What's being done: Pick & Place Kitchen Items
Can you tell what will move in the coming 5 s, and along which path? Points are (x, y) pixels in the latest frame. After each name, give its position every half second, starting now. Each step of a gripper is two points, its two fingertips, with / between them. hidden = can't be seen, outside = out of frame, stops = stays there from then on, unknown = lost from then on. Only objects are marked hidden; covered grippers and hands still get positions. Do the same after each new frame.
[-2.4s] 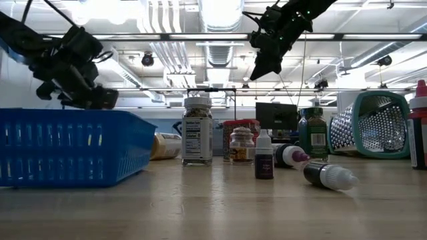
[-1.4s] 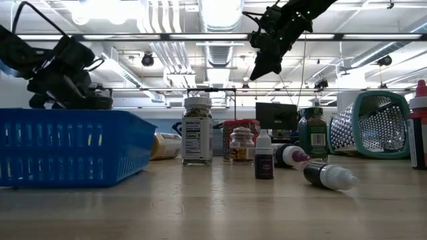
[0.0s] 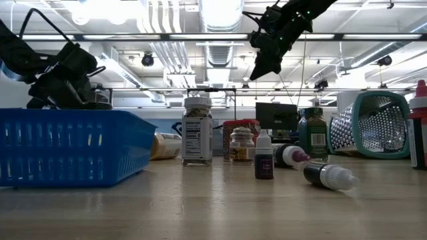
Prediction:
robot's left gripper: (78, 118)/(93, 120) (79, 116)/(95, 119) (83, 102)/(99, 104) (97, 79)/(111, 79) (107, 56)/(118, 52) (110, 32)/(112, 25) (112, 7)/outside (111, 25)/(100, 13) (90, 38)/(72, 27) (64, 54)/(35, 44) (36, 54)/outside

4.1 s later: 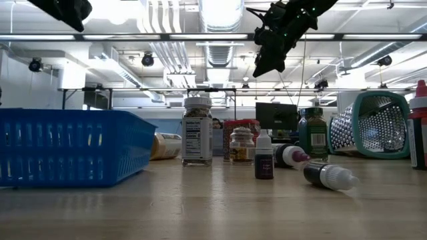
robot's left gripper: (86, 41)/(65, 31) (57, 57)/(28, 47) (31, 52)/outside outside outside outside outside outside outside outside (47, 43)/outside

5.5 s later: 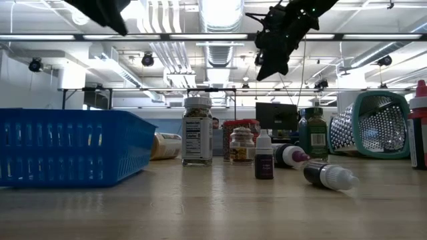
robot's left gripper: (130, 35)/(114, 27) (166, 37)/(162, 34) (175, 61)/(173, 58) (176, 58)/(175, 55) stops
robot's right gripper: (256, 80)/(256, 80) (246, 70)/(246, 70) (251, 71)/(251, 71) (256, 73)/(256, 74) (249, 69)/(255, 74) (238, 85)/(246, 92) (229, 86)/(239, 94) (232, 99)/(242, 105) (229, 100)/(240, 107) (231, 112)/(245, 118) (234, 118)/(246, 123)

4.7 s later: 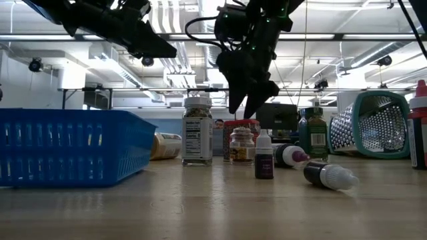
red rectangular container: (242, 140) (242, 140) (243, 140) (243, 140) (244, 140) (242, 129) (238, 109) (236, 96) (236, 101) (240, 114) (246, 135)
robot's right gripper: (231, 112)/(244, 118) (232, 123)/(245, 128) (230, 130)/(244, 135) (233, 132)/(243, 135) (234, 132)/(243, 135) (230, 119)/(238, 123) (230, 99)/(237, 103) (227, 86)/(236, 91) (229, 94)/(239, 99) (232, 108)/(243, 112) (235, 132)/(247, 135)

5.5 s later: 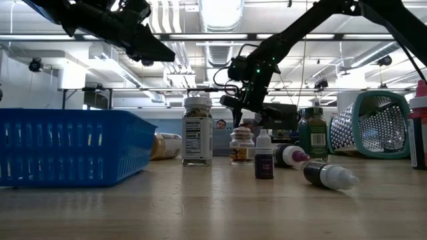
robot's right gripper: (234, 132)/(249, 136) (231, 121)/(244, 125) (234, 120)/(246, 122) (239, 102)/(246, 104) (258, 77)/(260, 79) (266, 43)/(267, 45) (269, 20)/(270, 21) (299, 15)/(299, 15) (381, 17)/(383, 20) (416, 38)/(414, 47) outside

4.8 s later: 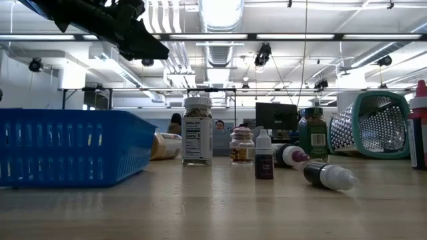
red-capped squeeze bottle: (422, 128) (422, 128) (421, 128) (420, 128) (419, 128) (417, 125) (407, 105) (384, 59) (360, 49) (336, 39) (312, 29)
robot's left gripper: (167, 57)/(168, 52) (165, 58)/(168, 54) (165, 58)/(168, 54) (165, 59)/(168, 54) (165, 59)/(168, 54) (165, 58)/(168, 54) (166, 58)/(169, 52) (175, 48)/(177, 40) (205, 43)/(206, 33) (234, 39)/(233, 27) (250, 17)/(246, 0)
robot's right gripper: outside outside outside outside (417, 168)/outside (411, 167)/(421, 167) (414, 139)/(418, 142) (380, 83)/(379, 90) (352, 57)/(348, 65) (349, 55)/(342, 64) (323, 53)/(318, 60)

